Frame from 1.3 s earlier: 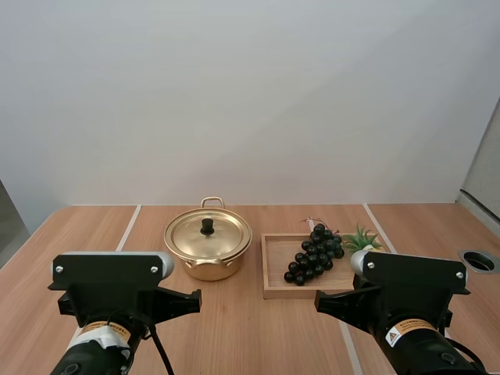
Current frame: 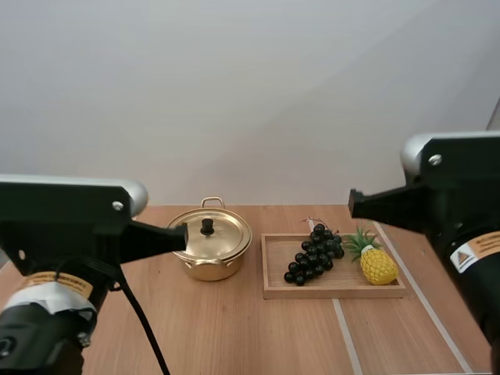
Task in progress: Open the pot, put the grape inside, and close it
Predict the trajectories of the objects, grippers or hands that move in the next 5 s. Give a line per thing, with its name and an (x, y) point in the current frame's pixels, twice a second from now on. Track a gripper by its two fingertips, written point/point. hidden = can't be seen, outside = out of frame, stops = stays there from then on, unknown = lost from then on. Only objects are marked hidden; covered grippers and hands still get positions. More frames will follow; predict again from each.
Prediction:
robot's left gripper: (123, 187)/(123, 187) outside outside outside outside outside (152, 112)/(187, 135) (183, 160)/(207, 181) (198, 180)/(217, 201) (199, 201)/(218, 221) (201, 218)/(218, 236)
robot's right gripper: (413, 162)/(413, 162) outside outside outside outside outside (368, 39)/(430, 20) (367, 68)/(424, 43) (365, 83)/(420, 59) stops

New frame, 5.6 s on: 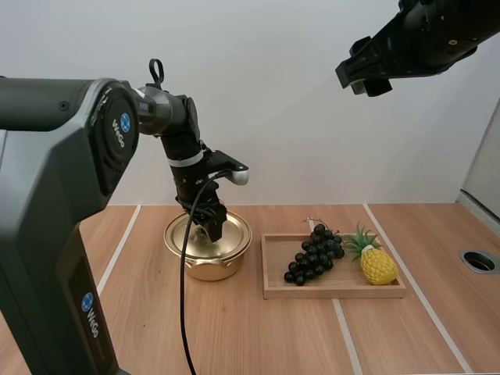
gold pot lid with black knob: (207, 234) (210, 234) (205, 117) hidden hidden hidden hidden hidden hidden hidden hidden
robot's left gripper: (203, 222)/(217, 238) (206, 223)/(213, 230) (197, 104)/(208, 113) outside outside outside outside outside outside outside outside
robot's right gripper: (355, 84)/(409, 62) (353, 86)/(406, 64) (349, 85)/(402, 63) (351, 94)/(396, 58) (350, 129)/(367, 87) (344, 186)/(344, 153) (346, 230)/(336, 201) (344, 254)/(330, 228) (328, 259)/(311, 234) (332, 253)/(314, 229) (332, 264)/(314, 241)

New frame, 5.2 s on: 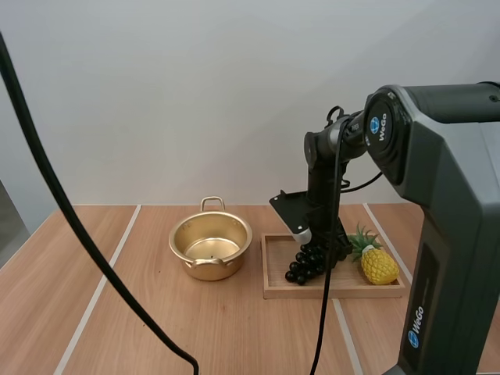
bunch of dark grapes: (315, 255) (314, 255) (313, 254) (304, 219) (263, 196) (220, 182) (217, 197) (214, 213) (211, 224) (208, 238) (207, 243)
robot's right gripper: (331, 269)/(313, 247) (329, 272)/(312, 250) (325, 260)/(318, 251) (315, 221)/(310, 210) (277, 193)/(272, 180) (226, 180)/(224, 168) (222, 197)/(221, 187) (218, 213)/(216, 204) (217, 223)/(215, 214) (205, 239)/(203, 230) (209, 253)/(207, 245)

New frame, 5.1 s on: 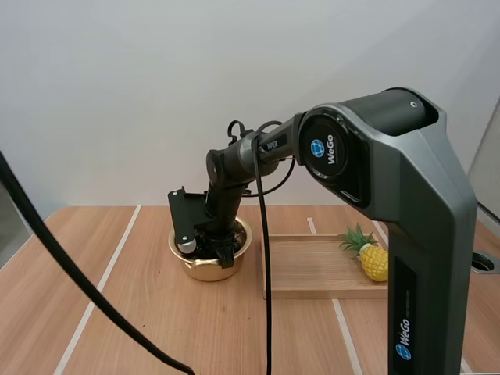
robot's left gripper: outside outside outside outside outside outside outside outside outside outside outside/(140, 4)
robot's right gripper: (211, 255)/(209, 247) (211, 255)/(209, 246) (206, 251)/(201, 220) (210, 227)/(205, 194) (213, 183)/(220, 148) (271, 147)/(295, 111) (295, 144)/(331, 102) (337, 195)/(378, 143) (351, 224)/(352, 222) stops

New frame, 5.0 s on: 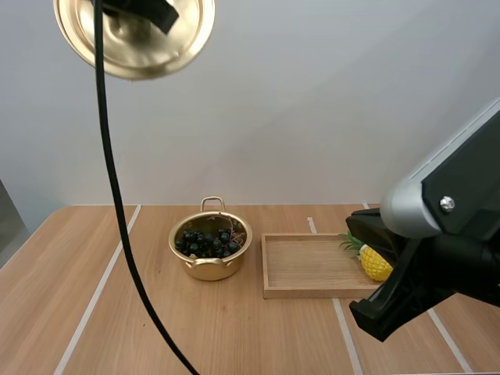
gold pot lid with black knob: (134, 9) (183, 125) (204, 179) (209, 213) (210, 229) (211, 230) (209, 229) (208, 229) (210, 231) stops
robot's left gripper: outside/(140, 4) (178, 116)/(189, 128) (200, 169)/(208, 177) (205, 202)/(212, 210) (206, 218)/(213, 225) (208, 219)/(215, 226) (208, 215)/(215, 222) (203, 220)/(210, 227) (207, 220)/(215, 226) (209, 225)/(216, 230) (209, 225)/(217, 231)

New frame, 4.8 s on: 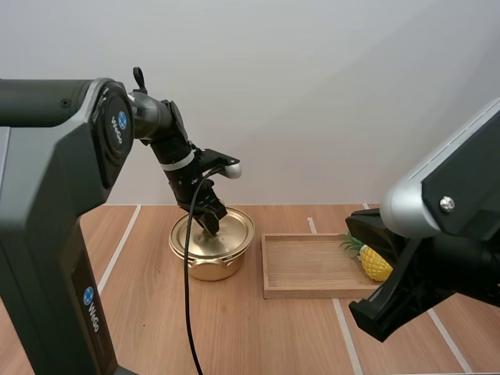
robot's left gripper: (209, 225)/(217, 230) (206, 226)/(224, 238) (203, 179)/(226, 194) (170, 75)/(204, 100) outside/(151, 9) outside (78, 51)/(78, 51) (126, 142)/(126, 142) (136, 186)/(136, 186) (151, 244)/(151, 244) (156, 267)/(156, 267)
robot's right gripper: (354, 225)/(354, 225) (354, 225)/(354, 225) (354, 225)/(354, 225) (361, 211)/(361, 211) (428, 154)/(428, 154) (444, 150)/(444, 150) (477, 101)/(477, 101) (422, 148)/(422, 148) (410, 198)/(410, 198) (381, 260)/(381, 260) (376, 280)/(376, 280)

